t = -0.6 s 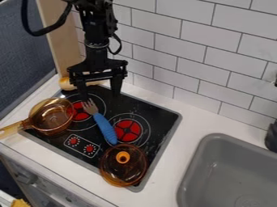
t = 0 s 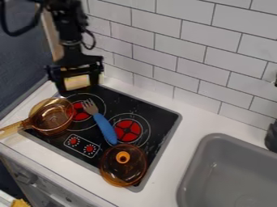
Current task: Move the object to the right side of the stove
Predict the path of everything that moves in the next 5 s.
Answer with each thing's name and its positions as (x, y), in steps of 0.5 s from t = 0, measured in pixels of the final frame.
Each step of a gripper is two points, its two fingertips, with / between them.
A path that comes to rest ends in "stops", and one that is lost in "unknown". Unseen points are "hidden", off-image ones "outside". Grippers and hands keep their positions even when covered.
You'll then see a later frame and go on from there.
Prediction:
toy bread loaf: (80, 81) (80, 81) (80, 81) (80, 81) (80, 81) (80, 81) (80, 81) (80, 82) (80, 88) (104, 96) (128, 103)
black robot gripper: (63, 94)/(94, 89) (63, 86)/(89, 88) (63, 77)/(84, 87) (66, 73)/(84, 86) (70, 71)/(87, 86) (73, 71)/(89, 86) (74, 78)/(90, 91) (77, 80)/(89, 91) (77, 84)/(90, 95) (101, 91)/(114, 103) (124, 98)/(139, 111)

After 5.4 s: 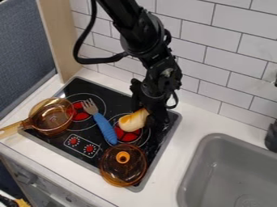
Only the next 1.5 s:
black robot gripper: (136, 112)/(151, 126) (137, 113)/(152, 127) (126, 111)/(147, 127) (125, 97)/(147, 116)

